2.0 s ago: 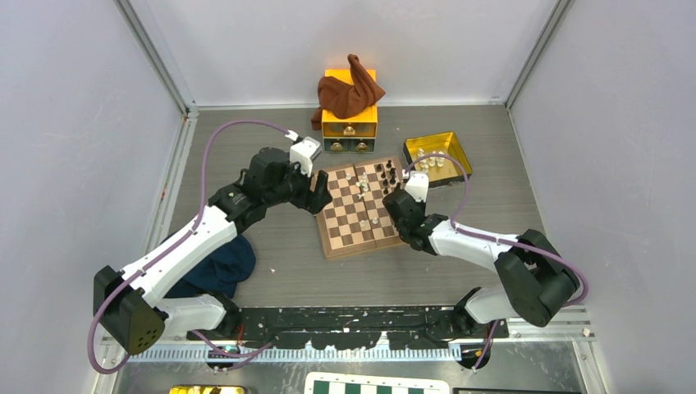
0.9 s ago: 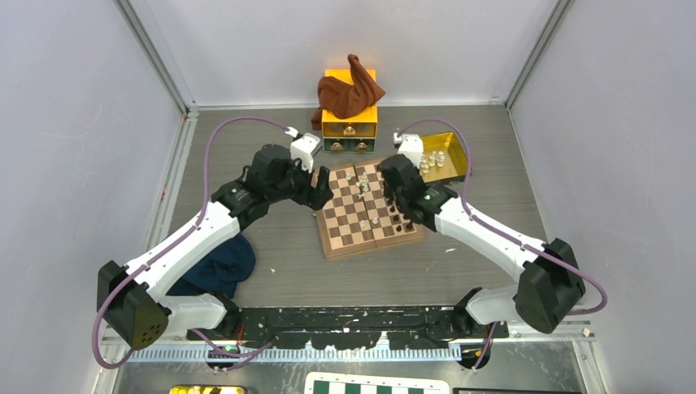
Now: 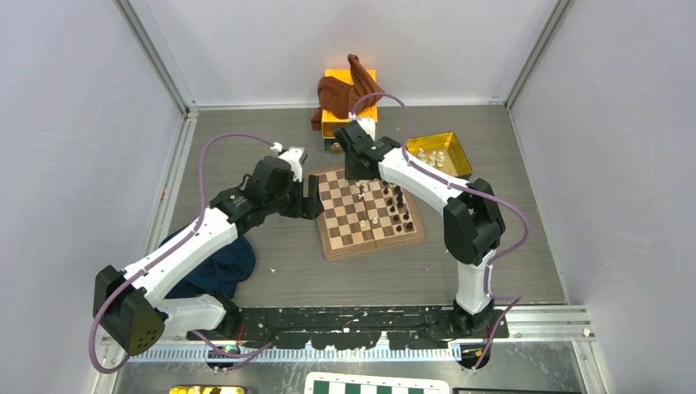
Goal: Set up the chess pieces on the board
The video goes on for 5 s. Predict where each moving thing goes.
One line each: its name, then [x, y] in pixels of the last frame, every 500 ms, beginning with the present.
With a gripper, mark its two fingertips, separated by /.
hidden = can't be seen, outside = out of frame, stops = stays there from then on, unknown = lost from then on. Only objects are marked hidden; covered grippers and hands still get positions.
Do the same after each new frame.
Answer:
robot's left gripper: [299, 203]/[322, 207] [299, 206]/[322, 210] [298, 205]/[322, 209] [298, 205]/[321, 209] [296, 205]/[320, 208] [294, 203]/[317, 206] [293, 203]/[316, 206] [291, 202]/[315, 205] [286, 205]/[310, 207] stops
robot's right gripper: [353, 175]/[361, 175] [361, 187]/[367, 187] [359, 182]/[365, 182] [344, 175]/[353, 174] [345, 172]/[354, 172] [345, 175]/[351, 174] [347, 175]/[349, 175] [336, 169]/[338, 169] [330, 174]/[331, 174] stops

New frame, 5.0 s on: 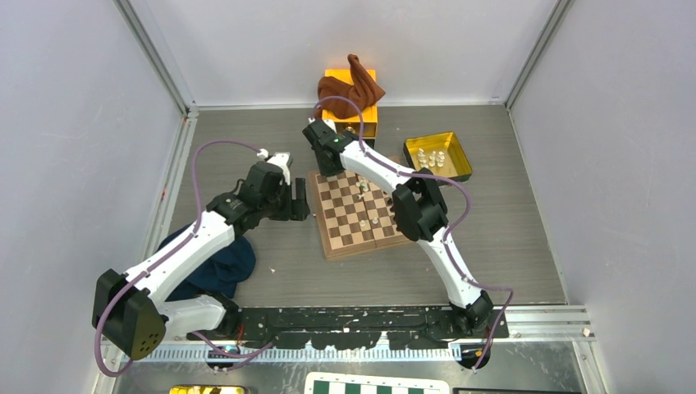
robot's right gripper: [330, 175]/[331, 174] [329, 175]/[332, 174] [327, 175]/[334, 173] [332, 173]/[338, 171] [347, 166]/[356, 164] [361, 167]/[370, 166] [360, 169]/[368, 168] [360, 170]/[369, 169] [361, 172]/[368, 171] [364, 174]/[366, 174] [363, 168]/[365, 168]

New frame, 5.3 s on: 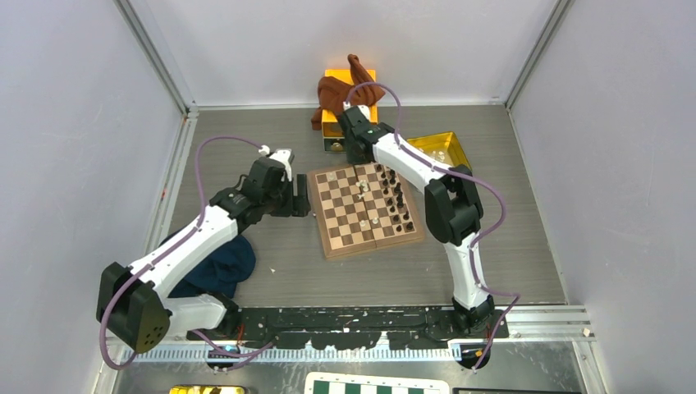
robot's right gripper: [355, 162]/[357, 162] [336, 173]/[338, 172] [335, 179]/[337, 179] [333, 180]/[335, 179] [331, 182]/[333, 181] [331, 182]/[333, 181] [330, 182]/[334, 181] [329, 183]/[335, 181] [329, 183]/[336, 181] [332, 172]/[345, 168] [356, 178]/[367, 175]

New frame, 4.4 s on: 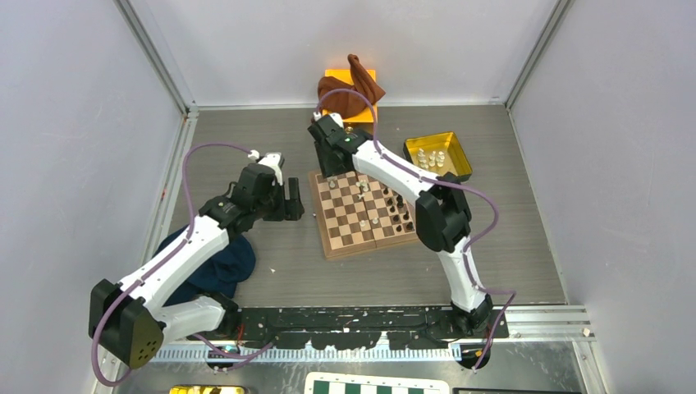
white chess pawn: [367, 188] [367, 188] [367, 188] [367, 188] [367, 188] [367, 188] [367, 188] hidden hidden hidden [336, 194]
robot's right gripper: [330, 173]/[343, 170] [352, 175]/[364, 172] [362, 182]/[372, 179] [363, 179]/[371, 178] [363, 183]/[371, 182] [363, 186]/[370, 185] [366, 186]/[367, 186] [364, 184]/[365, 184] [343, 181]/[345, 181] [337, 190]/[338, 189] [336, 192]/[337, 192]

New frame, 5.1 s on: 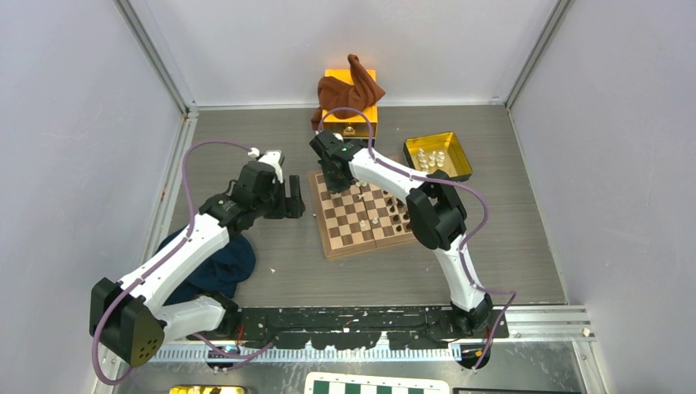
robot's right gripper: [335, 192]/[337, 192] [334, 192]/[336, 192] [332, 193]/[338, 191] [332, 193]/[339, 191] [338, 178]/[345, 176] [357, 175]/[364, 174] [360, 176]/[367, 175] [361, 177]/[367, 176] [359, 180]/[365, 179] stops

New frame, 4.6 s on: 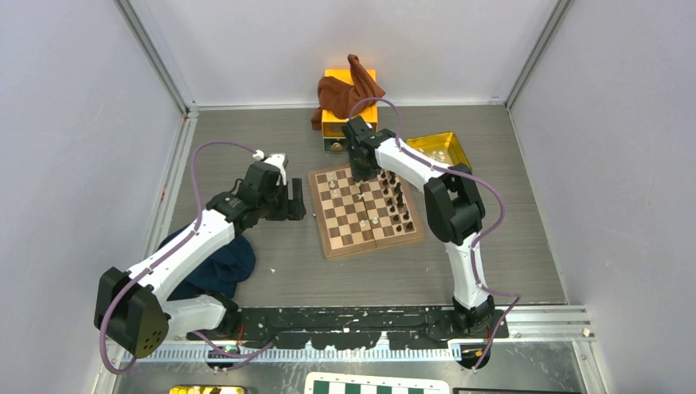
white chess pawn: [364, 182] [364, 182] [364, 182] hidden hidden hidden hidden hidden [338, 202] stops
robot's right gripper: [358, 181]/[363, 180] [359, 181]/[361, 180] [359, 181]/[361, 180] [355, 179]/[357, 179] [342, 188]/[344, 188] [340, 195]/[341, 194] [339, 196]/[341, 195] [338, 197]/[340, 196] stops

